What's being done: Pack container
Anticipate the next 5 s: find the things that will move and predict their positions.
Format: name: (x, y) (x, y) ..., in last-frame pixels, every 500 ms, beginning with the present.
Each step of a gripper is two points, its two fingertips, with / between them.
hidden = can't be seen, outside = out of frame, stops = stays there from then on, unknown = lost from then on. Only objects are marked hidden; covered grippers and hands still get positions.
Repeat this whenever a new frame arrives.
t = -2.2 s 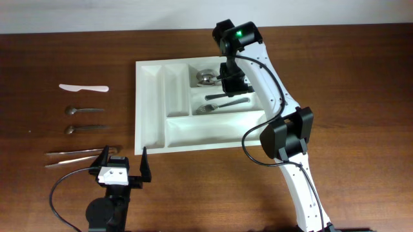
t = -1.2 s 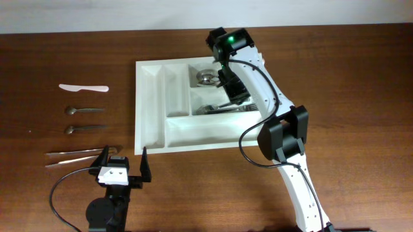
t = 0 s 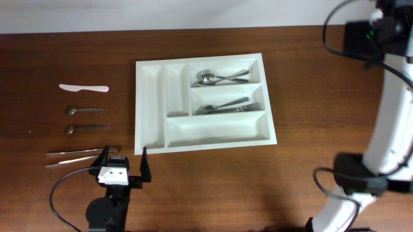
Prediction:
robot's left gripper: (108, 147)/(143, 148) (108, 147)/(143, 148) (108, 147)/(143, 148) (108, 147)/(143, 148) (107, 146)/(143, 147) (62, 149)/(106, 140) (30, 137)/(70, 111) (38, 128)/(68, 97) (50, 112)/(90, 97) (43, 160)/(55, 121) (50, 161)/(46, 124)
robot's right gripper: (356, 47)/(398, 47) (377, 95)/outside (367, 105)/(402, 110) (354, 121)/(386, 126) stops

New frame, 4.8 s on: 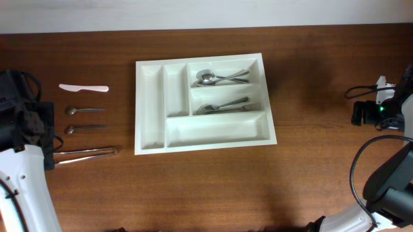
robot's left gripper: (41, 161)/(41, 121) (62, 167)/(58, 136) (70, 170)/(70, 142) (59, 162)/(64, 132) (65, 166)/(70, 136) (75, 175)/(75, 146) (76, 176)/(76, 147) (78, 177)/(77, 149) stops

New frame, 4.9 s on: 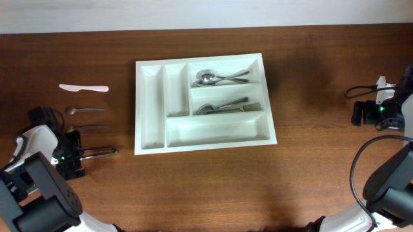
metal tongs: (82, 156) (82, 156) (82, 157) (82, 158) (83, 160) (84, 162) (78, 149) (112, 125) (158, 111) (177, 119) (197, 127)
robot's left gripper: (80, 178)/(77, 150) (80, 179)/(78, 152) (81, 181)/(78, 153) (82, 183)/(79, 155) (81, 174)/(80, 162) (80, 169)/(80, 168) (73, 156)/(73, 154) (82, 115)/(83, 113) (158, 111)/(158, 109) (183, 123)/(184, 121) (194, 130)/(194, 128)

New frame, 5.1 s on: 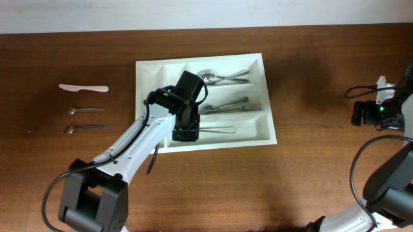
metal tongs: (201, 129) (208, 131) (214, 131) (215, 130) (214, 130) stops
robot's left gripper: (194, 130)/(194, 128) (207, 133)/(208, 131) (209, 132)/(209, 130) (210, 131)/(211, 126) (210, 132)/(211, 125) (213, 127)/(214, 120) (210, 141)/(212, 119) (211, 126)/(215, 102) (178, 95)/(190, 66) (138, 90)/(139, 59) (107, 117)/(102, 87)

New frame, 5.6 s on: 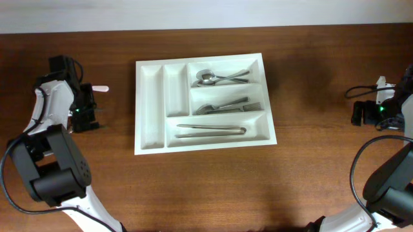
small metal spoon: (85, 129) (85, 129) (85, 129) (85, 129) (85, 133) (85, 139) stops
robot's left gripper: (94, 129)/(89, 102) (90, 138)/(87, 112) (92, 145)/(90, 120) (90, 147)/(87, 123) (88, 143)/(87, 128) (88, 139)/(88, 134) (89, 149)/(86, 125) (93, 149)/(87, 126) (84, 156)/(87, 131) (80, 158)/(90, 133) (70, 143)/(86, 119)

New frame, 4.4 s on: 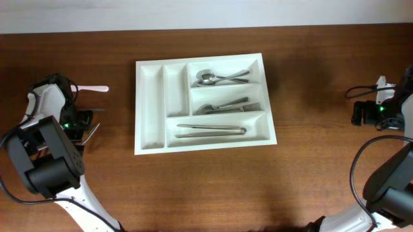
robot's left gripper: (81, 157)/(89, 132) (71, 145)/(85, 120) (72, 130)/(91, 109) (79, 127)/(94, 104) (88, 134)/(92, 107) (84, 131)/(86, 104) (81, 122)/(82, 94) (78, 123)/(77, 96) (77, 127)/(76, 99) (74, 128)/(73, 101) (77, 128)/(76, 101)

